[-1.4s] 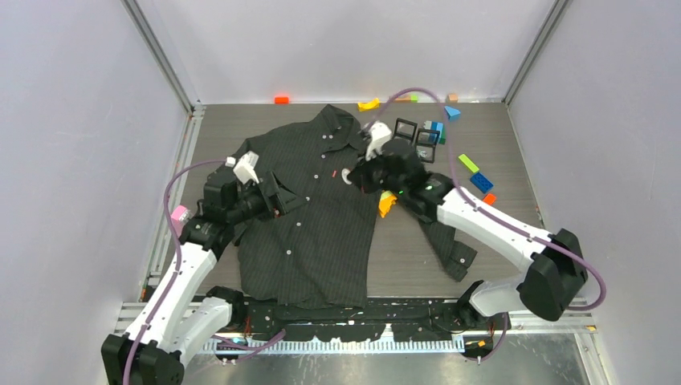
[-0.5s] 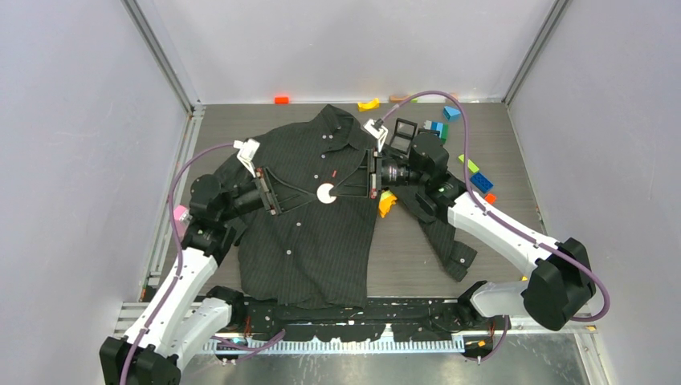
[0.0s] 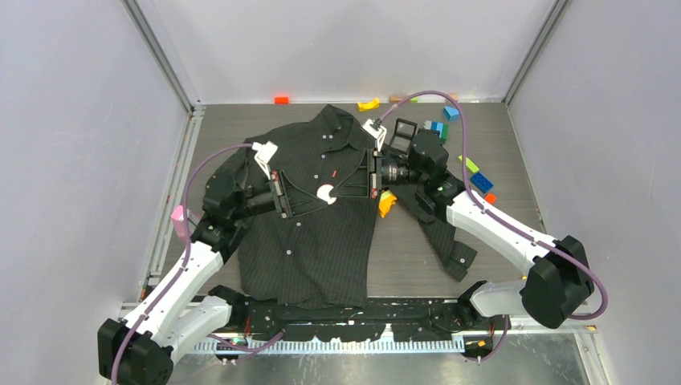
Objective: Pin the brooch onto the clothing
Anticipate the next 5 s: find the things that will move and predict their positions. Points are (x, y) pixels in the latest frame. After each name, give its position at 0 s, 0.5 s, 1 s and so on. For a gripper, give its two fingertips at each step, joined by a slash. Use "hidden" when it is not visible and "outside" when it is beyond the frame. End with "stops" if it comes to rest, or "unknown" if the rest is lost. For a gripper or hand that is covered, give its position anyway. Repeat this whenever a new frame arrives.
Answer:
round white brooch: (327, 194) (326, 194) (326, 194) (326, 194) (325, 193) (324, 192) (323, 194) (326, 201) (328, 190) (327, 169) (323, 154)
robot's left gripper: (326, 200)/(327, 201) (326, 197)/(327, 199) (325, 198)/(326, 198) (325, 196)/(325, 196) (325, 196)/(325, 196) (325, 195)/(325, 195) (326, 197)/(326, 197) (328, 205)/(328, 205) (325, 195)/(325, 195) (333, 166)/(334, 165) (319, 157)/(320, 157)
robot's right gripper: (331, 194)/(331, 194) (331, 195)/(331, 195) (331, 197)/(331, 195) (331, 197)/(331, 195) (330, 198)/(330, 197) (328, 196)/(328, 196) (327, 198)/(328, 198) (330, 192)/(337, 193) (357, 176)/(376, 175) (408, 193)/(437, 199) (379, 174)/(398, 175)

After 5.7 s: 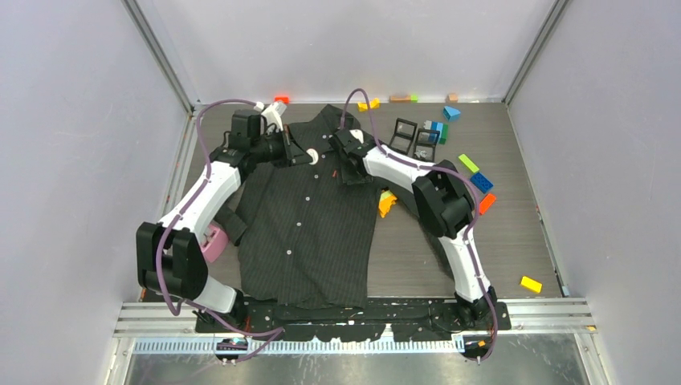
round white brooch: (312, 156) (313, 157) (316, 166) (330, 172) (348, 177) hidden hidden hidden hidden hidden hidden
robot's left gripper: (311, 159)/(311, 159) (312, 160)/(312, 160) (311, 163)/(311, 163) (330, 182)/(331, 182) (344, 179)/(345, 179) (345, 184)/(345, 184) (345, 184)/(345, 184) (346, 181)/(347, 181) (348, 181)/(348, 182) (349, 182)/(349, 183) (355, 185)/(356, 185)
robot's right gripper: (346, 184)/(362, 182) (354, 181)/(354, 181) (351, 183)/(362, 181) (369, 180)/(386, 179) (397, 180)/(418, 182) (411, 183)/(433, 186) (412, 185)/(434, 188) (412, 186)/(434, 190) stops

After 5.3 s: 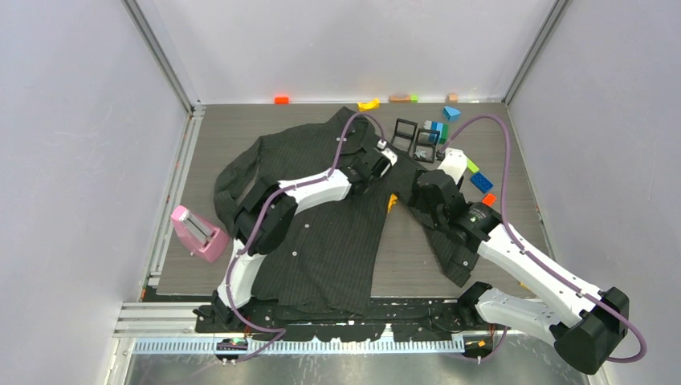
dark pinstriped shirt: (325, 212) (327, 213) (327, 214) (331, 222) (336, 236) stops
robot's right gripper: (413, 191)/(435, 195) (406, 198)/(430, 201) (396, 201)/(419, 205) (378, 202)/(394, 197) (376, 199)/(389, 187) (368, 202)/(377, 193) (363, 202)/(369, 195) (359, 201)/(365, 195) (358, 198)/(363, 194) (359, 193)/(360, 193) (356, 190)/(357, 190)

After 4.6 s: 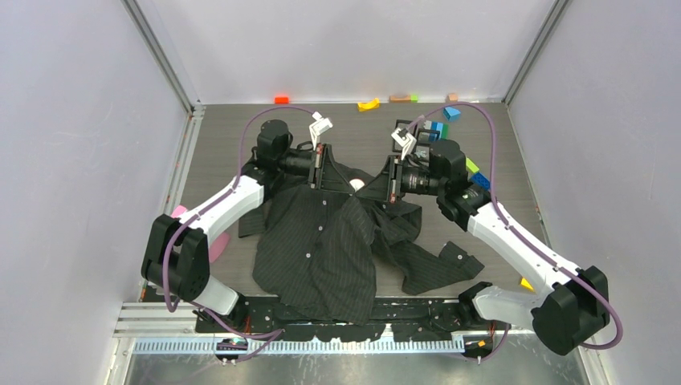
robot's right gripper: (358, 192)/(359, 192) (357, 189)/(357, 189) (356, 186)/(357, 186) (356, 184)/(357, 184) (357, 184)/(357, 185) (357, 184)/(357, 185) (358, 184)/(358, 184) (358, 183)/(359, 183) (359, 184)/(360, 185) (370, 176)/(381, 178) (386, 187)/(406, 193)

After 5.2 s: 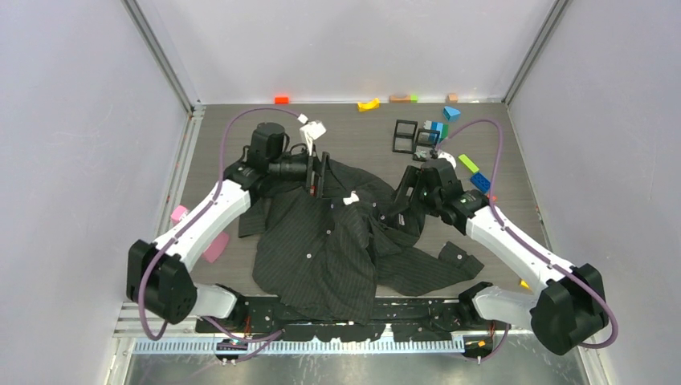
round white brooch: (351, 198) (351, 197) (357, 191) (369, 185) stops
dark pinstriped shirt: (338, 239) (338, 238) (337, 233) (338, 225) (338, 222) stops
robot's left gripper: (339, 183)/(351, 192) (319, 214)/(337, 217) (298, 239)/(321, 233) (273, 238)/(295, 225) (266, 211)/(291, 202) (252, 168)/(282, 167) (250, 170)/(281, 171) (252, 171)/(282, 172) (253, 172)/(283, 173) (253, 173)/(283, 174) (258, 173)/(287, 175)
robot's right gripper: (394, 196)/(417, 204) (400, 211)/(409, 215) (386, 165)/(386, 165) (364, 129)/(364, 129) (345, 111)/(361, 112) (373, 122)/(397, 122) (411, 155)/(434, 156) (416, 159)/(431, 160) (415, 155)/(428, 155) stops

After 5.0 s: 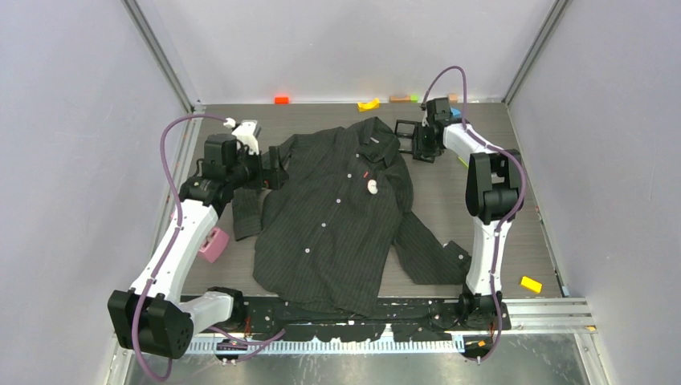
gold leaf-shaped brooch: hidden hidden (355, 184) (349, 188) (347, 193) (343, 203) (336, 206) (329, 210) (322, 213) (335, 209) (348, 206)
robot's left gripper: (258, 173)/(287, 175) (278, 176)/(303, 176) (311, 185)/(324, 174) (339, 190)/(346, 183) (345, 190)/(347, 187) (346, 196)/(346, 196) (341, 198)/(341, 198) (340, 198)/(340, 198) (339, 196)/(339, 196) (322, 202)/(332, 191) (320, 203)/(334, 209)
robot's right gripper: (416, 156)/(425, 156) (403, 163)/(412, 164) (357, 191)/(364, 186) (349, 195)/(355, 189) (347, 199)/(354, 193) (345, 204)/(357, 194) (337, 213)/(353, 198) (334, 212)/(344, 201) (340, 203)/(340, 202) (353, 194)/(353, 194) (357, 198)/(357, 198)

